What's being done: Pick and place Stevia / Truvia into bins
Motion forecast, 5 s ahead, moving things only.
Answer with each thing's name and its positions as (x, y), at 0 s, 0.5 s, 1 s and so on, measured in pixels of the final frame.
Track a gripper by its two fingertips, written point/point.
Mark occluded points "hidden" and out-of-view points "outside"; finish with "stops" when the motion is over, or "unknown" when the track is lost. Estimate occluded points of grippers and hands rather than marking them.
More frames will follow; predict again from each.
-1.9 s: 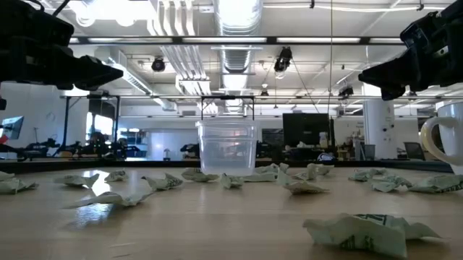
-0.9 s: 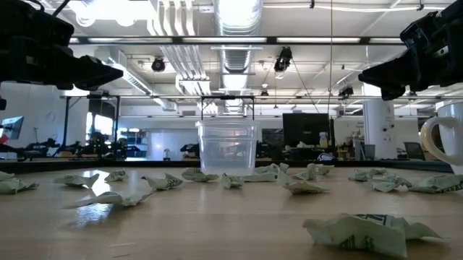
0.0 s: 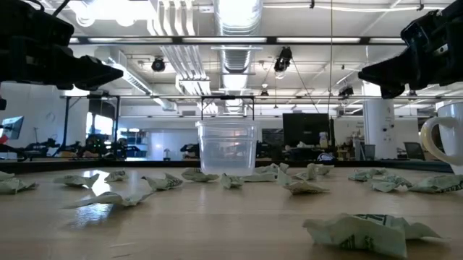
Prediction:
robot's left gripper: (122, 85)/(111, 83) (122, 85)/(111, 83) (124, 84)/(115, 82) (126, 51)/(118, 45) (127, 44)/(119, 36) (123, 59)/(115, 51) (138, 75)/(133, 62) (161, 74)/(157, 65) (162, 66)/(159, 60) (157, 70)/(153, 64) (157, 72)/(153, 66)
robot's right gripper: (361, 71)/(358, 73) (361, 44)/(358, 47) (371, 4)/(368, 7) (363, 25)/(361, 28) (360, 7)/(359, 10) (342, 57)/(341, 58) (336, 93)/(336, 92) (350, 126)/(349, 126) (361, 159)/(358, 158) (367, 174)/(363, 172) (364, 176)/(362, 176)

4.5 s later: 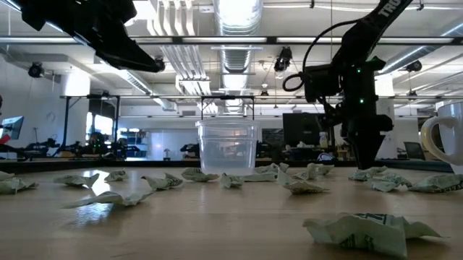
crumpled green sweetener packet: (372, 173) (371, 172) (342, 154) (313, 135) (262, 97) (234, 105) (230, 129) (230, 154) (230, 168) stops
crumpled green sweetener packet: (116, 176) (116, 176) (116, 176) (116, 176) (116, 176) (116, 176) (116, 176) (116, 176) (114, 176) (119, 172) (145, 154)
robot's left gripper: (157, 70)/(153, 64) (157, 72)/(153, 66) (155, 74)/(152, 68) (155, 74)/(152, 68) (153, 79)/(149, 73) (148, 90)/(144, 85) (140, 113)/(134, 108) (120, 164)/(109, 163) (118, 175)/(106, 175) (118, 163)/(117, 163) (143, 142)/(143, 142)
robot's right gripper: (367, 174)/(363, 172) (364, 176)/(362, 176) (359, 177)/(359, 176) (319, 144)/(319, 144) (253, 86)/(253, 86) (229, 107)/(229, 107) (231, 97)/(229, 98) (247, 76)/(244, 79) (251, 79)/(248, 81) (251, 79)/(249, 81) (265, 95)/(266, 94)

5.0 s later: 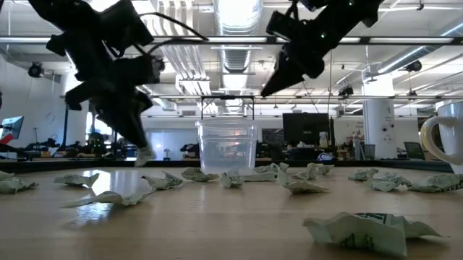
crumpled green sweetener packet: (145, 154) (184, 98) (217, 106) (225, 158) (225, 167) stops
crumpled green sweetener packet: (322, 170) (322, 170) (322, 170) (322, 170) (322, 170) (323, 169) (325, 169) (327, 168) (295, 139) (258, 101) (236, 92)
robot's left gripper: (143, 142)/(143, 142) (179, 80)/(179, 80) (213, 102)/(213, 102) (211, 98)/(209, 98) (177, 70)/(174, 67) (168, 55)/(164, 50) (168, 57)/(164, 53) (168, 58)/(164, 53) (155, 76)/(150, 73) (134, 98)/(128, 96) (122, 121)/(116, 119)
robot's right gripper: (265, 95)/(266, 94) (297, 109)/(297, 109) (307, 123)/(307, 122) (316, 135)/(316, 134) (318, 153)/(319, 151) (315, 158)/(321, 156) (322, 170)/(327, 168) (324, 168)/(324, 168) (291, 139)/(291, 139) (252, 94)/(252, 94) (234, 91)/(234, 91)

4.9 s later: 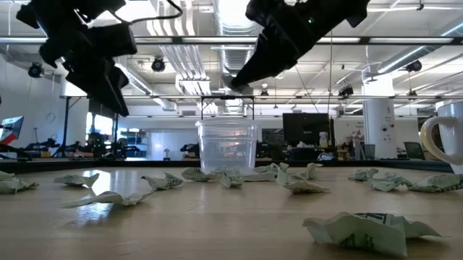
crumpled green sweetener packet: (237, 85) (233, 119) (228, 154) (227, 160) stops
crumpled green sweetener packet: (77, 180) (77, 180) (77, 180) (77, 180) (78, 179) (79, 179) (97, 167) (119, 151) (159, 119) (202, 94) (211, 119)
robot's left gripper: (124, 114)/(119, 111) (98, 155)/(88, 152) (82, 152)/(61, 147) (88, 173)/(68, 175) (85, 169)/(77, 170) (87, 165)/(81, 166) (83, 175)/(68, 177) (81, 171)/(81, 172) (162, 114)/(161, 115) (203, 94)/(202, 95) (219, 112)/(217, 115)
robot's right gripper: (235, 85)/(235, 85) (232, 93)/(232, 93) (245, 94)/(244, 93) (256, 80)/(255, 80) (263, 82)/(263, 82) (278, 95)/(277, 95) (278, 95)/(277, 95) (278, 95)/(277, 95) (295, 106)/(295, 105) (307, 116)/(308, 116) (313, 112)/(313, 112)

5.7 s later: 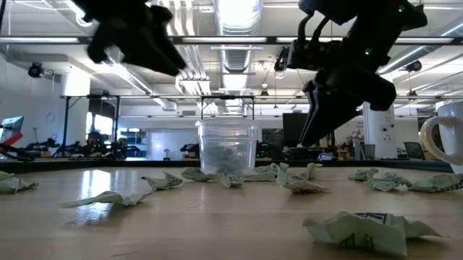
crumpled green sweetener packet: (307, 173) (306, 173) (306, 173) (287, 144) (268, 115) (249, 94) (243, 117) (237, 139) (233, 153) stops
robot's left gripper: (181, 66)/(175, 71) (144, 34)/(136, 34) (143, 41)/(134, 41) (139, 48)/(130, 47) (102, 85)/(88, 82) (80, 122)/(69, 122) (73, 134)/(62, 137) (72, 132)/(60, 135) (23, 151)/(17, 155) (11, 164)/(3, 168) outside
robot's right gripper: (304, 144)/(303, 142) (312, 159)/(308, 155) (313, 176)/(309, 171) (303, 166)/(303, 166) (279, 115)/(279, 114) (253, 99)/(253, 99) (241, 104)/(241, 104) (241, 107)/(240, 105) (254, 105)/(252, 102) stops

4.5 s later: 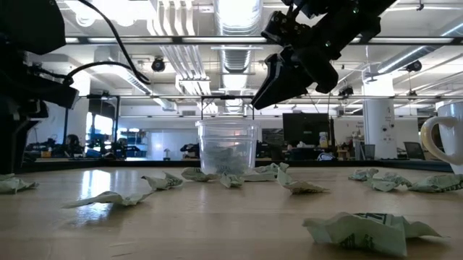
crumpled green sweetener packet: (3, 176) hidden hidden hidden hidden hidden (62, 134) (139, 95) (202, 88) (221, 121) (223, 147)
robot's left gripper: (12, 164)/(4, 168) outside outside outside outside outside (19, 152)/(17, 152) (145, 91)/(144, 92) (208, 84)/(207, 84) (223, 115)/(223, 115) (225, 108)/(221, 114)
robot's right gripper: (256, 106)/(254, 104) (256, 105)/(254, 104) (255, 105)/(253, 104) (255, 105)/(254, 104) (255, 105)/(254, 104) (255, 105)/(254, 105) (256, 106)/(255, 105) (253, 84)/(253, 85) (299, 112)/(299, 112) (309, 113)/(309, 113) (323, 128)/(323, 128)

